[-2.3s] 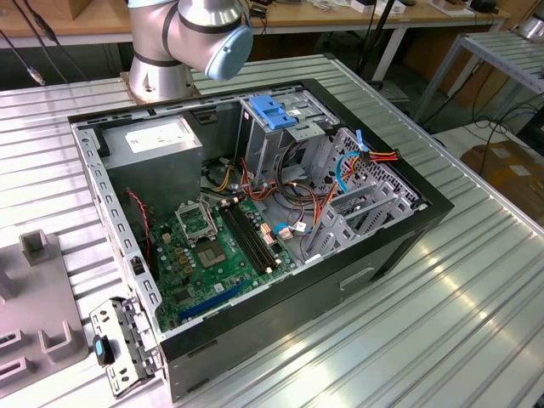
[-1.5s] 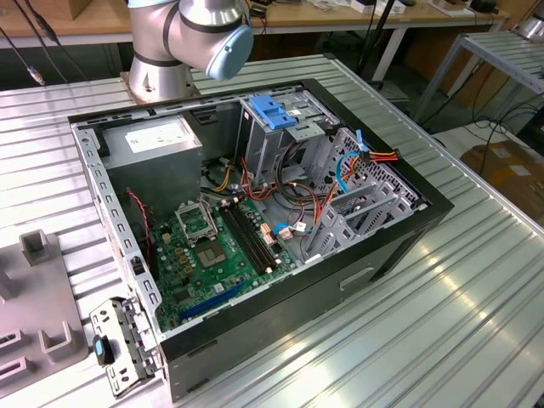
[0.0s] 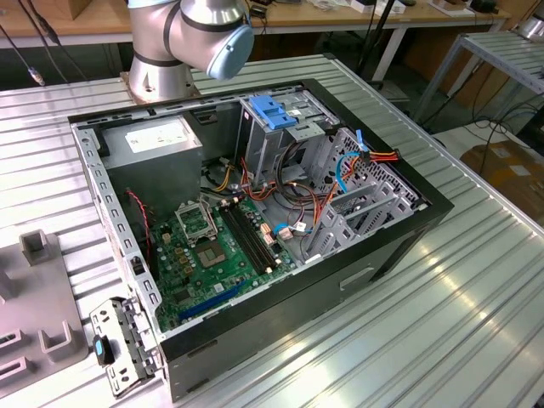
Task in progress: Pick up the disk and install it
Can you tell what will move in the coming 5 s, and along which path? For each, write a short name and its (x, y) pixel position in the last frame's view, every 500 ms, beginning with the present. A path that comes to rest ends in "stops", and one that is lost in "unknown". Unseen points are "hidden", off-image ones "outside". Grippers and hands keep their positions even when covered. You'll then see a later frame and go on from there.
hard disk in blue caddy: hidden hidden hidden hidden hidden hidden hidden (3, 142) (6, 134) (9, 124) (11, 118)

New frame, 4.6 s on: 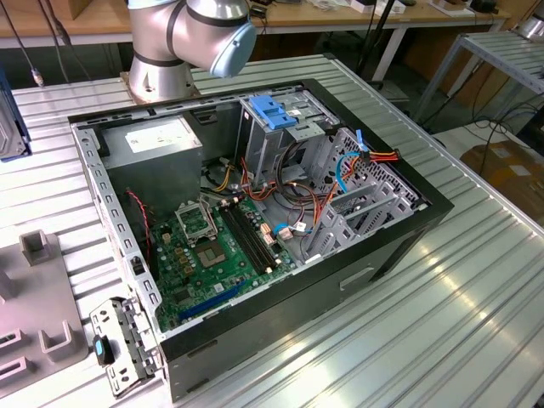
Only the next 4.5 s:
hard disk in blue caddy: (9, 122) (11, 117) (13, 113) (14, 110) (16, 106) (18, 102) (20, 99) (22, 96) (26, 93) (29, 91)

